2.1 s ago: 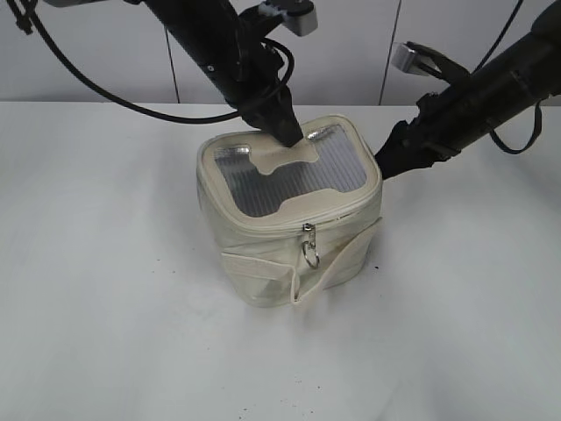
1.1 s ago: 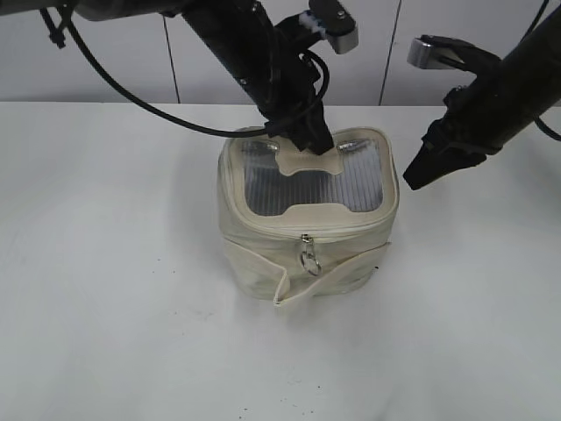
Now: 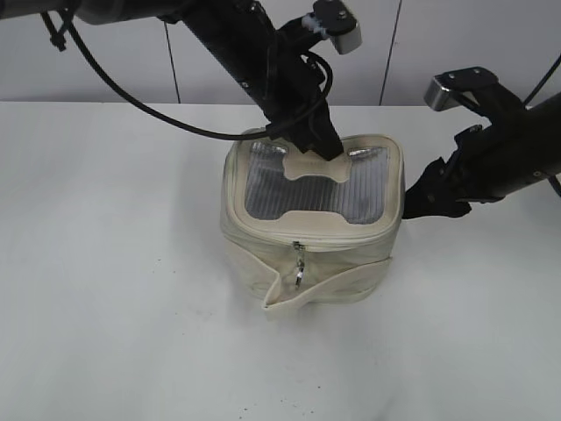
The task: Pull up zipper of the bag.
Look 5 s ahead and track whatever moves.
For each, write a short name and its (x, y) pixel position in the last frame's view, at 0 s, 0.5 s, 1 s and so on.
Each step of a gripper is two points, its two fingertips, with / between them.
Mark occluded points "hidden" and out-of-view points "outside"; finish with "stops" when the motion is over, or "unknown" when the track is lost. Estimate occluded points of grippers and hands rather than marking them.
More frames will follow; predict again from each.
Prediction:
robot's left gripper: (333, 150)/(334, 152) (331, 150)/(332, 152) (330, 149)/(331, 151) (334, 147)/(335, 150) (335, 147)/(336, 150) (336, 150)/(337, 151) (335, 155)/(337, 156) (335, 152)/(337, 154) (333, 149)/(335, 151) (321, 113)/(334, 126) (214, 68)/(234, 78)
robot's right gripper: (400, 210)/(418, 200) (383, 195)/(401, 182) (381, 178)/(381, 177) (408, 194)/(409, 194) (414, 224)/(414, 224) (407, 288)/(407, 288) (315, 294)/(316, 294) (259, 271)/(259, 271) (250, 257)/(278, 248) (340, 203)/(400, 186) (465, 176)/(528, 168)

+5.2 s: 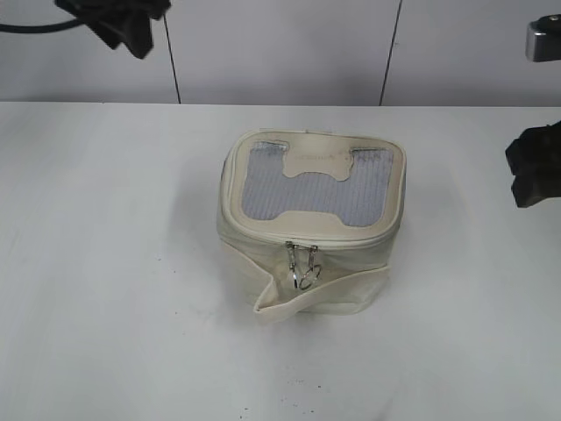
robot's left gripper: (123, 40)/(147, 50) outside outside stops
robot's right gripper: (524, 198)/outside outside outside stops

